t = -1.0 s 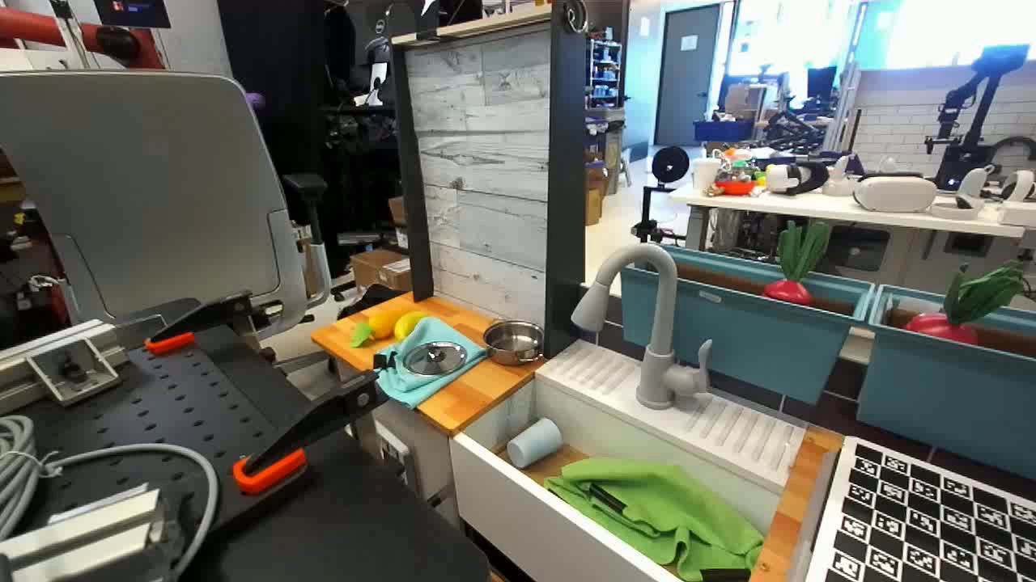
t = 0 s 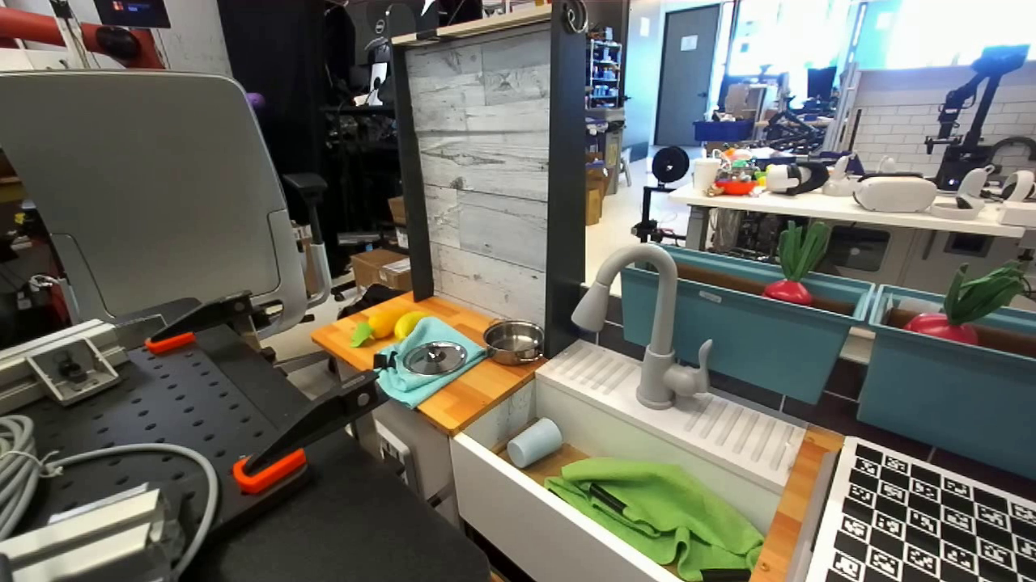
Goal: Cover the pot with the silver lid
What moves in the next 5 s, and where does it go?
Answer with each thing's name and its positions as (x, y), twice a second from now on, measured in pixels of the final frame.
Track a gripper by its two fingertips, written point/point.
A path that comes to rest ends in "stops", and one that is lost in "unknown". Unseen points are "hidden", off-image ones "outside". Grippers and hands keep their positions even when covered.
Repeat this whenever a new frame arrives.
silver pot lid: (434, 357) (434, 357) (434, 357) (434, 357) (434, 357) (434, 357) (435, 357) (437, 355) (439, 353) (449, 341) (466, 324)
gripper: outside (433, 95)/(383, 106) (413, 239)/(377, 220) (416, 319)/(388, 291) (432, 357)/(412, 326) (434, 360)/(417, 333) (434, 358)/(426, 347) (441, 357)/(438, 352) (443, 354)/(439, 349) (444, 342)/(439, 338) (469, 322)/(464, 318)

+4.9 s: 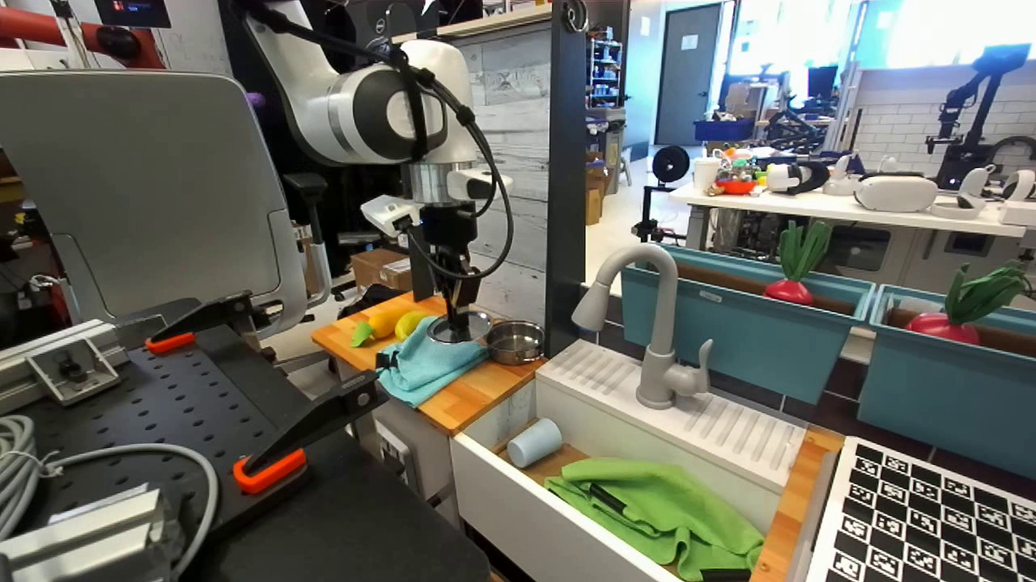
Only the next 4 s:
silver pot lid: (460, 327) (483, 316) (494, 321) (495, 328) (498, 331) (502, 333) stops
gripper: (461, 327)/(456, 322) (486, 313)/(481, 309) (496, 320)/(491, 316) (495, 328)/(491, 324) (499, 328)/(496, 324) (506, 324)/(504, 320) (503, 337)/(500, 326) (509, 341)/(504, 320) (509, 332)/(500, 311)

